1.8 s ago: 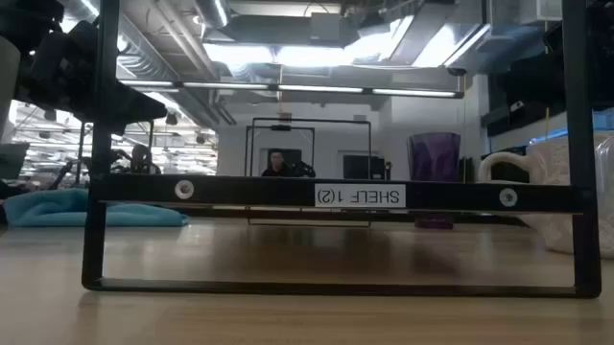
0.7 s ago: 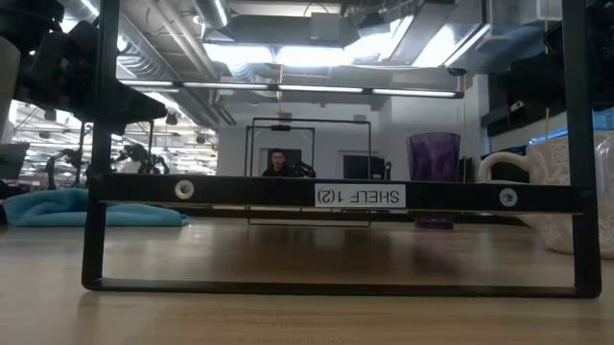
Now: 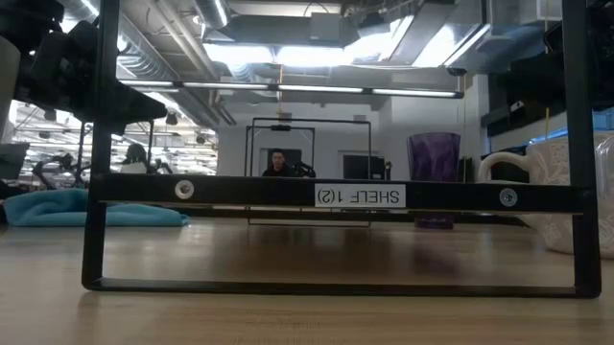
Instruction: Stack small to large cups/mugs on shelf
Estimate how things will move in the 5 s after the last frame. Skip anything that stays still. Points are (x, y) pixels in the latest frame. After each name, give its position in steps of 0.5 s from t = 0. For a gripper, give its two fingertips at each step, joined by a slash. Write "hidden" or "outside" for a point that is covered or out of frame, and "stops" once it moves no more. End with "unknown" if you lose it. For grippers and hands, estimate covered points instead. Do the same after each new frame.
robot's left gripper: (166, 112)/(164, 108) (166, 112)/(164, 108) (166, 112)/(164, 109) (166, 112)/(164, 108) (170, 106)/(168, 102) (173, 85)/(172, 78) stops
robot's right gripper: (510, 67)/(496, 78) (510, 67)/(496, 78) (510, 67)/(496, 78) (510, 67)/(496, 78) (510, 67)/(496, 78) (483, 49)/(477, 60) outside outside outside (488, 27)/(492, 36) (464, 24)/(468, 34)

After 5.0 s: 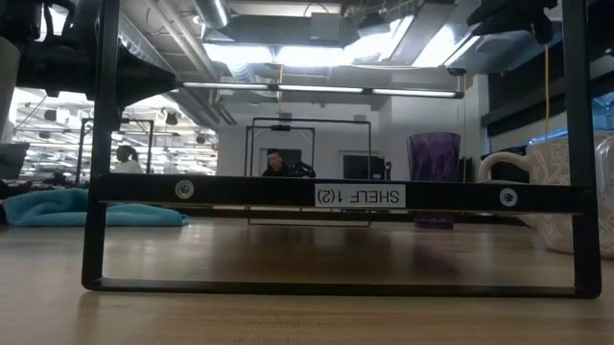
purple faceted plastic cup: (434, 180) (434, 180) (434, 180) (434, 180) (434, 180) (434, 180) (434, 180) (434, 180) (433, 179) (430, 145) (412, 92)
robot's right gripper: (464, 24)/(468, 34) (450, 20)/(455, 31) (455, 35)/(463, 40) (453, 82)/(462, 86) (439, 110)/(452, 115) (439, 125)/(452, 130) (441, 140)/(456, 144) (445, 153)/(456, 156) (444, 155)/(446, 155) (437, 125)/(438, 126) (419, 77)/(420, 78)

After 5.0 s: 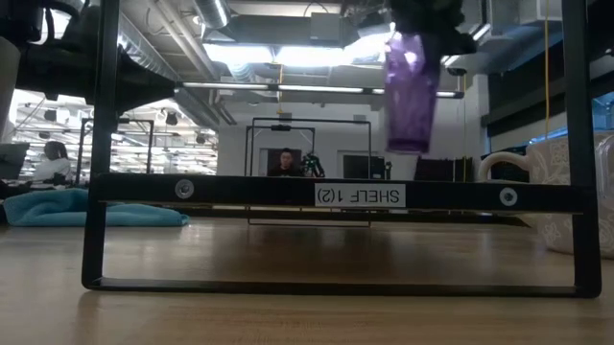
purple faceted plastic cup: (412, 92) (337, 101) (322, 124) (319, 132) (313, 135) stops
robot's left gripper: (174, 91)/(175, 86) (174, 93)/(175, 87) (174, 93)/(175, 88) (174, 96)/(175, 91) (174, 96)/(174, 91) (173, 99)/(174, 94) (173, 99)/(174, 94) (174, 92)/(175, 86) (175, 81)/(175, 74) (148, 60)/(147, 54) (49, 52)/(43, 43)
robot's right gripper: (419, 77)/(420, 78) (349, 86)/(350, 86) (334, 105)/(335, 106) (331, 110)/(333, 111) (325, 110)/(327, 111) (324, 116)/(326, 117) (325, 117)/(331, 120) (326, 81)/(333, 87) (341, 21)/(346, 31) (358, 4)/(364, 12) (373, 12)/(382, 18)

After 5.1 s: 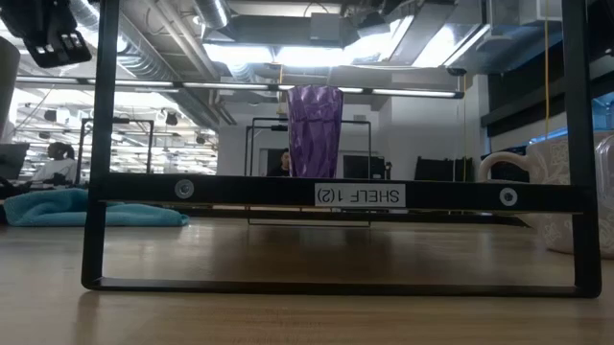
tall beige cup: (5, 101) (5, 101) (5, 101) (5, 101) (7, 102) (10, 103) (59, 96) (167, 89) (235, 94) (265, 95) (293, 94)
robot's left gripper: (44, 44)/(38, 34) (20, 6)/outside outside outside outside outside (59, 87)/(58, 86) (195, 81)/(195, 81) (243, 81)/(243, 81) (274, 80)/(274, 80) (284, 82)/(284, 82)
robot's right gripper: (373, 11)/(383, 18) (373, 21)/(385, 27) (367, 18)/(377, 26) (367, 18)/(377, 26) (367, 18)/(377, 26) (368, 21)/(379, 28) (379, 29)/(390, 35) outside outside outside/(429, 1) outside

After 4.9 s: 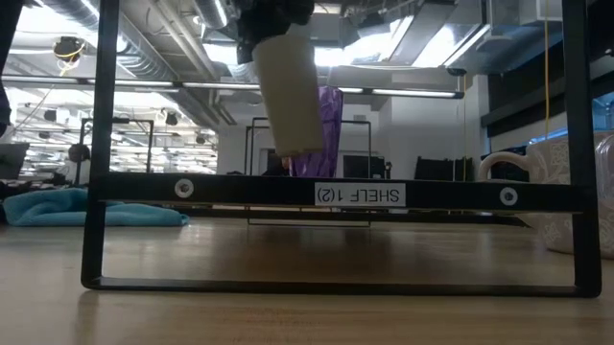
tall beige cup: (291, 95) (300, 91) (306, 108) (307, 123) (309, 137) (307, 137) (312, 137) stops
robot's left gripper: (283, 82)/(283, 82) (289, 79)/(289, 79) (294, 95)/(294, 94) (297, 98)/(298, 97) (300, 103)/(302, 101) (297, 92)/(299, 90) (276, 91)/(277, 89) (261, 101)/(261, 100) (267, 121)/(267, 121) (275, 126)/(275, 126) (279, 131)/(279, 131)
robot's right gripper: outside outside outside outside outside outside outside outside outside/(408, 1) outside/(396, 4) outside/(396, 4)

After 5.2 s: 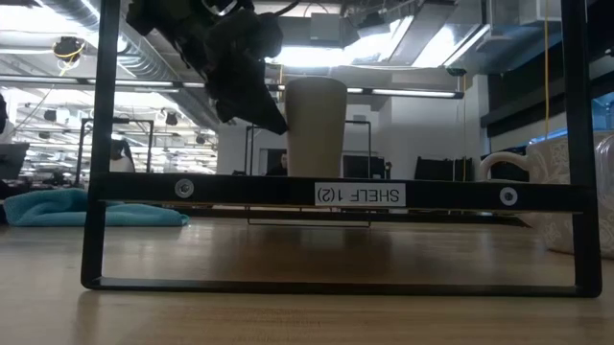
robot's left gripper: (283, 129)/(283, 129) (282, 131)/(282, 131) (269, 141)/(269, 141) (251, 64)/(251, 64) (227, 6)/(227, 6) (209, 8)/(209, 7) (210, 9)/(210, 9) (208, 23)/(208, 22) stops
robot's right gripper: outside/(396, 4) outside/(396, 4) outside/(396, 4) outside outside outside outside outside outside outside/(407, 21) (438, 27)/(443, 47)

